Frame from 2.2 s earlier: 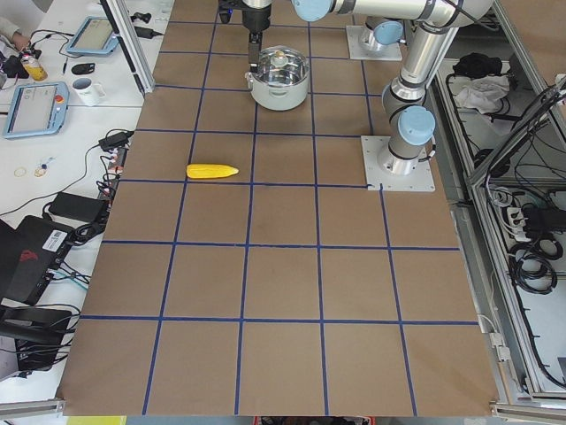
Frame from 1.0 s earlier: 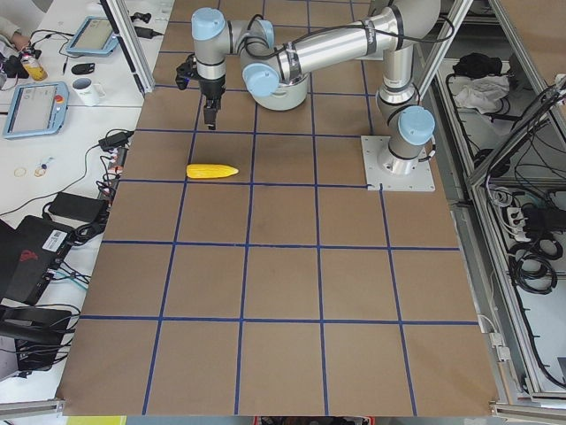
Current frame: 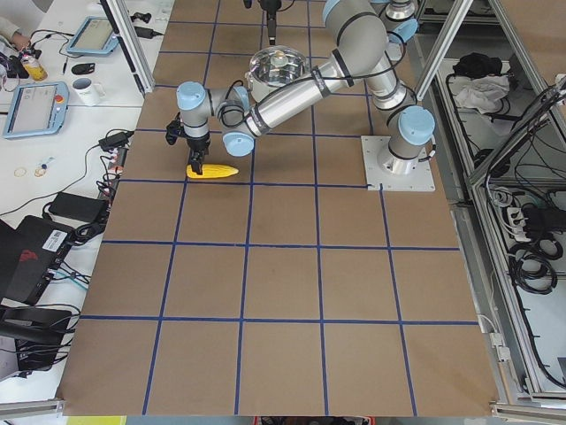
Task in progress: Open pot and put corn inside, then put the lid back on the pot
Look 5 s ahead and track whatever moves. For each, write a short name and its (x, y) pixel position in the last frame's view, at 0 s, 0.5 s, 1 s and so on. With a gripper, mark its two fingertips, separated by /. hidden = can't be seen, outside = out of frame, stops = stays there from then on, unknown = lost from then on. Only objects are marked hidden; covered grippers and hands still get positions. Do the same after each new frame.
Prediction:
yellow corn cob: (211, 171) (211, 168) (210, 165) (210, 162) (215, 150) (219, 138) (231, 111) (243, 83) (255, 58) (270, 58) (276, 59)
left gripper: (197, 175)/(199, 166) (199, 173)/(201, 164) (201, 171)/(202, 163) (203, 168)/(204, 161) (208, 156)/(209, 148) (213, 144)/(214, 136) (225, 117)/(225, 109) (237, 89)/(237, 82) (250, 63)/(250, 56) (265, 64)/(265, 57) (271, 64)/(271, 57)
right gripper: (272, 45)/(272, 38) (274, 51)/(274, 45) (275, 57)/(275, 51) (277, 62)/(277, 56) (276, 56)/(276, 51) (276, 51)/(276, 45) outside outside outside outside outside

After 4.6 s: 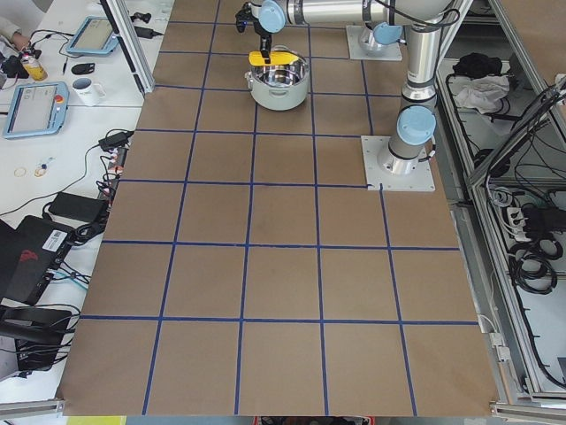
yellow corn cob: (272, 58) (277, 59) (280, 60) (280, 67) (280, 75) (278, 79) stops
glass pot lid: hidden hidden hidden hidden hidden hidden hidden (277, 50) (278, 56) (279, 63) (279, 64)
left gripper: (267, 64)/(267, 57) (271, 64)/(271, 57) (275, 65)/(275, 58) (274, 66)/(274, 58) (273, 66)/(273, 58) (260, 75)/(260, 66) (249, 83)/(249, 73) (246, 86)/(246, 76) (245, 86)/(246, 76) (247, 81)/(248, 72) (249, 75)/(250, 66)
right gripper: outside outside outside outside outside outside outside (274, 48)/(274, 42) (274, 53)/(274, 47) (275, 59)/(275, 54) (276, 61)/(276, 55)

